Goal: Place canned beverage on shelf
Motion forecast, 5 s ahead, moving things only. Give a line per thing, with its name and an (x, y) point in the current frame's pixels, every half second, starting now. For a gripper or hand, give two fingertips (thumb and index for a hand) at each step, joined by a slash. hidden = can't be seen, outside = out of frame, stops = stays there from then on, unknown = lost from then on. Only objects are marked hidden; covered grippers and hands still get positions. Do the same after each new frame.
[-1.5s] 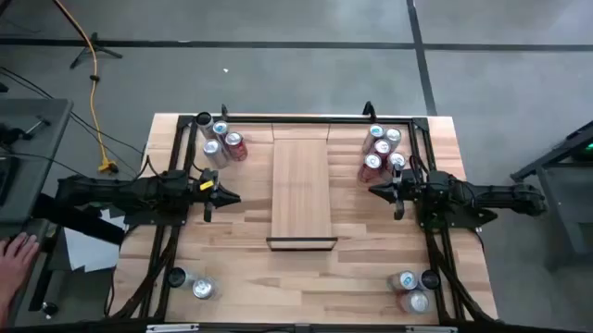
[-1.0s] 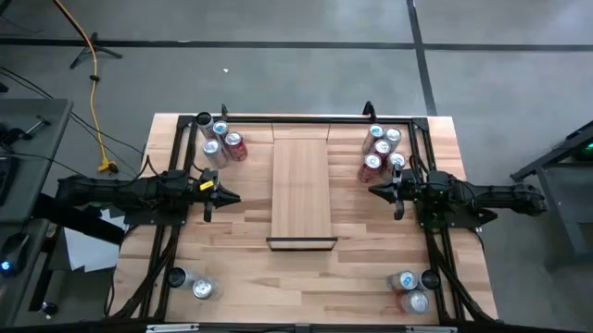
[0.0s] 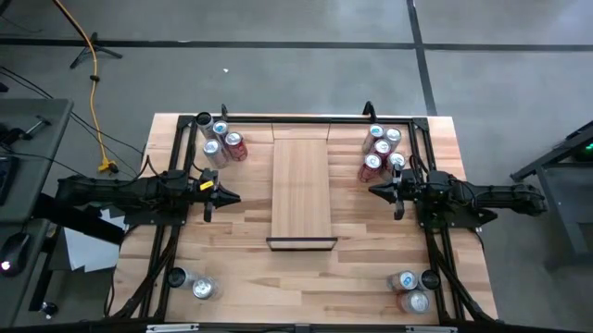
robot's right gripper: (368, 189)/(368, 189) (368, 189)/(368, 189) (368, 189)/(368, 189) (368, 187)/(368, 187) (398, 140)/(398, 140) (376, 134)/(387, 136) (365, 161)/(384, 159) (365, 161)/(384, 158) (363, 166)/(381, 164) (359, 162)/(377, 162) (357, 161)/(375, 160)

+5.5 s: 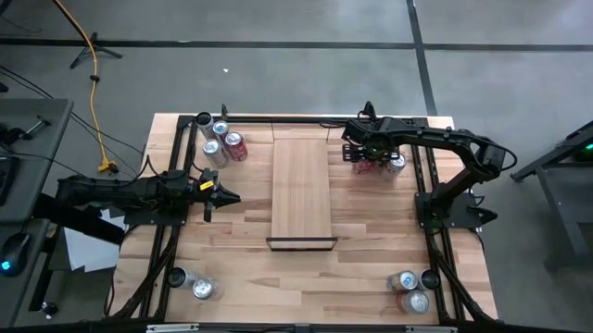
red soda can: (363, 161) (351, 154) (322, 147) (315, 147) (308, 147) (309, 146) (309, 146) (309, 146) (308, 146) (300, 145) (296, 143)
robot's left gripper: (240, 199)/(240, 199) (240, 199)/(240, 199) (240, 199)/(240, 199) (240, 199)/(240, 199) (240, 199)/(240, 199) (240, 199)/(240, 199) (240, 199)/(240, 199) (240, 198)/(240, 198) (241, 194)/(241, 194) (241, 188)/(241, 188) (238, 177)/(238, 177)
robot's right gripper: (357, 160)/(373, 159) (346, 155)/(360, 148) (325, 151)/(329, 136) (309, 151)/(313, 137) (308, 153)/(313, 135) (320, 144)/(325, 126) (335, 153)/(338, 148) (322, 155)/(322, 154) (321, 146)/(321, 146) (310, 149)/(310, 149) (301, 148)/(301, 148)

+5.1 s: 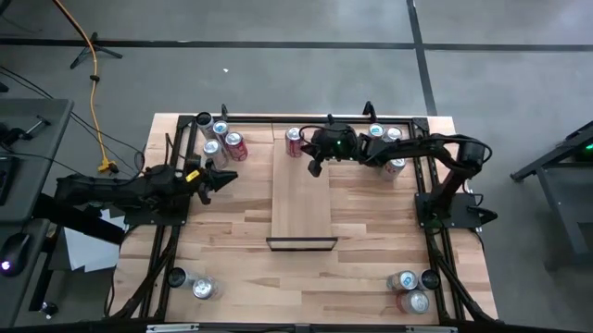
red soda can: (295, 142) (295, 142) (293, 142) (282, 145) (277, 145) (276, 144) (276, 144) (276, 144) (278, 144) (281, 144) (288, 144)
robot's left gripper: (238, 174)/(238, 174) (252, 152)/(252, 152) (253, 150)/(253, 150) (252, 148)/(252, 148) (249, 146)/(249, 146) (247, 142)/(247, 142) (247, 138)/(247, 138) (251, 126)/(251, 126) (256, 122)/(256, 122) (263, 125)/(263, 125) (268, 120)/(268, 120)
robot's right gripper: (301, 148)/(301, 148) (310, 139)/(310, 139) (303, 139)/(303, 139) (290, 141)/(290, 141) (287, 145)/(287, 145) (286, 141)/(286, 141) (317, 121)/(317, 121) (333, 115)/(333, 115) (335, 113)/(335, 113) (335, 113)/(335, 113) (323, 131)/(323, 131)

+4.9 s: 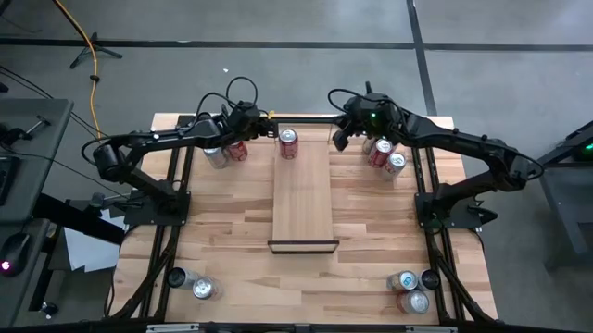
human hand: outside outside outside outside outside outside outside outside (189, 331)/(183, 324) (196, 326)/(191, 313) (196, 325)/(193, 312)
robot's left gripper: (269, 124)/(269, 124) (258, 106)/(258, 106) (257, 107)/(257, 107) (257, 107)/(257, 107) (250, 119)/(250, 119) (251, 126)/(255, 133) (236, 121)/(248, 132) (230, 127)/(242, 138) (233, 131)/(235, 147) (234, 128)/(232, 144) (235, 135)/(232, 150)
robot's right gripper: (329, 122)/(329, 122) (307, 145)/(307, 145) (300, 142)/(300, 142) (295, 145)/(295, 145) (308, 129)/(308, 129) (350, 121)/(352, 118) (351, 121)/(365, 110) stops

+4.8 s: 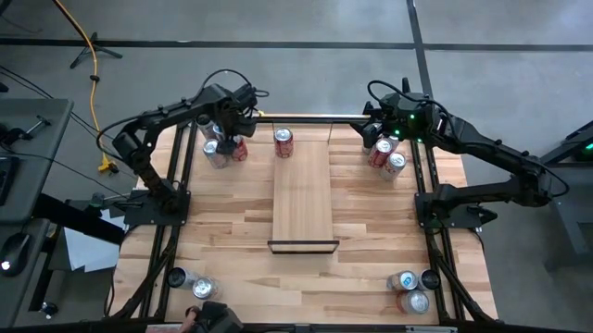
red soda can: (236, 146) (236, 148) (236, 148) (259, 163) (282, 177) (290, 184) stops
robot's left gripper: (236, 134)/(233, 149) (235, 137)/(232, 151) (232, 138)/(234, 149) (251, 152)/(255, 165) (287, 170)/(286, 184) (287, 173)/(285, 188) (289, 172)/(287, 189) (287, 165)/(285, 184) (271, 154)/(276, 172) (262, 168)/(269, 177) (260, 175)/(262, 182)
robot's right gripper: (351, 123)/(366, 112) (351, 123)/(366, 112) (351, 123)/(366, 112) (352, 122)/(368, 112) (352, 125)/(369, 115) (346, 130)/(361, 120) (345, 128)/(360, 118) (344, 127)/(359, 116) (345, 128)/(358, 117) (353, 142)/(354, 141) (371, 153)/(371, 153)

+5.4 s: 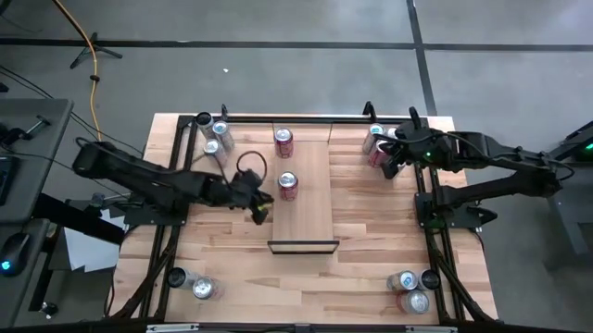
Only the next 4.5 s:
red soda can: (288, 186) (290, 183) (302, 167) (305, 165) (307, 164) (307, 164) (306, 163) (304, 154) (302, 149) (302, 148)
robot's left gripper: (272, 198)/(272, 198) (281, 189)/(281, 189) (291, 169)/(291, 169) (294, 168)/(294, 168) (292, 158)/(292, 158) (254, 134)/(254, 134) (250, 130)/(250, 130) (252, 131)/(252, 131) (250, 129)/(250, 129) (249, 126)/(249, 126)
robot's right gripper: (379, 146)/(379, 146) (379, 146)/(379, 146) (379, 145)/(379, 145) (354, 162)/(354, 162) (325, 187)/(325, 187) (318, 186)/(318, 186) (309, 176)/(309, 176) (311, 158)/(311, 158) (308, 161)/(308, 161) (300, 162)/(300, 162)

